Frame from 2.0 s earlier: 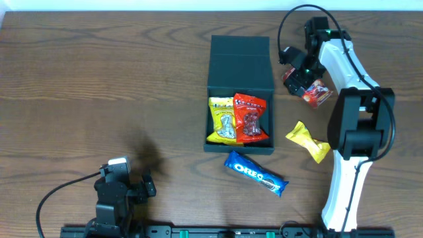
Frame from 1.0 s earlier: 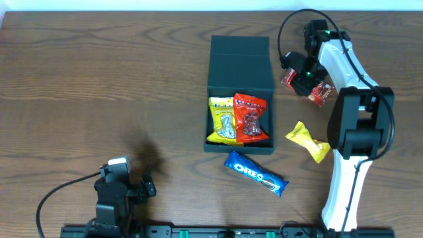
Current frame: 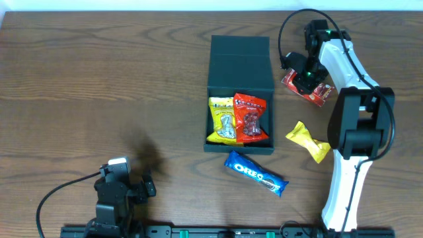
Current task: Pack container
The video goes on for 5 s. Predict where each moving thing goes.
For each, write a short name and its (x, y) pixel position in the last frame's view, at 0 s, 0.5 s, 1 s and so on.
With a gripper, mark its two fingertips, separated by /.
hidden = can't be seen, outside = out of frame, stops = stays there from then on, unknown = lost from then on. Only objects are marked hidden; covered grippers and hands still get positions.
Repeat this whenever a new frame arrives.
red Hello Panda packet: (307, 87) (311, 83) (309, 70) (259, 97) (241, 111) (239, 114) stops
robot's right gripper: (302, 93)/(309, 85) (304, 87)/(311, 80) (298, 73)/(306, 69) (238, 93)/(246, 92) (235, 114)/(245, 116) (224, 109)/(253, 117) (215, 97)/(247, 100) (209, 106)/(237, 101) (210, 115)/(236, 107) (213, 113)/(239, 103) (254, 165)/(286, 150)

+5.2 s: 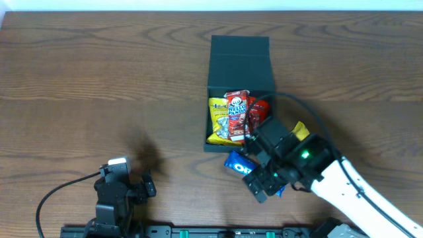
blue Oreo packet: (256, 173) (256, 173) (256, 173) (256, 174) (255, 175) (253, 178) (253, 179) (253, 179) (250, 178) (235, 168) (228, 142)
robot's right gripper: (250, 189)/(277, 168) (250, 192)/(271, 166) (248, 187)/(264, 160) (244, 187)/(260, 161) (247, 189)/(261, 165) (249, 185)/(256, 172) (250, 183)/(255, 175) (250, 182)/(254, 176) (247, 180)/(251, 173) (236, 174)/(240, 168) (218, 146)/(223, 143)

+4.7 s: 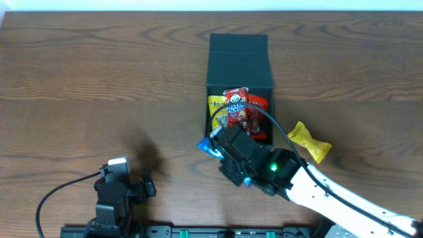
blue Oreo packet: (228, 161) (227, 130) (222, 115) (220, 113) (219, 113) (218, 113) (217, 114) stops
robot's right gripper: (224, 162)/(229, 157) (223, 127)/(228, 127) (220, 112)/(225, 114) (218, 111)/(223, 112) (214, 112)/(220, 114) (215, 111)/(220, 112) (212, 112)/(219, 114) (194, 99)/(223, 103) (217, 117)/(251, 110) (261, 157)/(296, 150) (289, 147)/(324, 162)

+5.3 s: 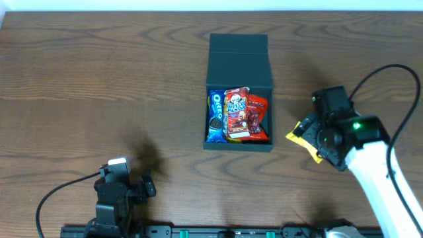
small yellow snack packet: (308, 141) (308, 141) (308, 141) (308, 141) (308, 141) (308, 141) (309, 141) (311, 138) (312, 138) (311, 136) (305, 128)
robot's right gripper: (306, 132)/(333, 155) (295, 140)/(319, 162) (289, 141)/(319, 152) (305, 150)/(339, 145) (305, 146)/(330, 128) (304, 151)/(324, 129) (303, 151)/(322, 128) (306, 144)/(318, 130) (308, 141)/(315, 133) (308, 138)/(313, 134) (304, 128)/(308, 126)

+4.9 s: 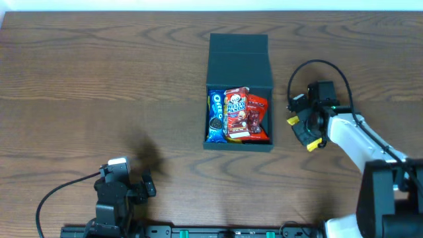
small yellow snack packet: (305, 132) (303, 112) (273, 113) (264, 113) (263, 114) (263, 114) (262, 114) (262, 114) hidden (262, 114) (262, 114)
robot's right gripper: (304, 132)/(308, 130) (301, 110)/(303, 109) (269, 112)/(270, 112) (260, 114)/(262, 114) (257, 110)/(266, 112) (240, 105)/(267, 110) (234, 106)/(261, 112) (236, 102)/(264, 108) (225, 109)/(253, 108) (226, 144)/(259, 129) (248, 147)/(284, 137)

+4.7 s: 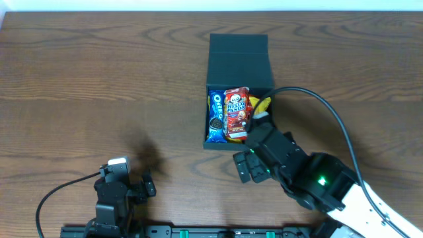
robot's left gripper: (115, 173)/(147, 168) (115, 173)/(147, 168) (115, 173)/(147, 168) (115, 173)/(147, 168) (130, 146)/(162, 150) (132, 125)/(165, 128) (160, 85)/(191, 85) (168, 67)/(196, 64) (178, 33)/(201, 23) (182, 38)/(196, 22) (204, 47)/(220, 32)
robot's right gripper: (237, 158)/(272, 144) (262, 138)/(300, 128) (268, 133)/(305, 123) (269, 135)/(305, 124) stops

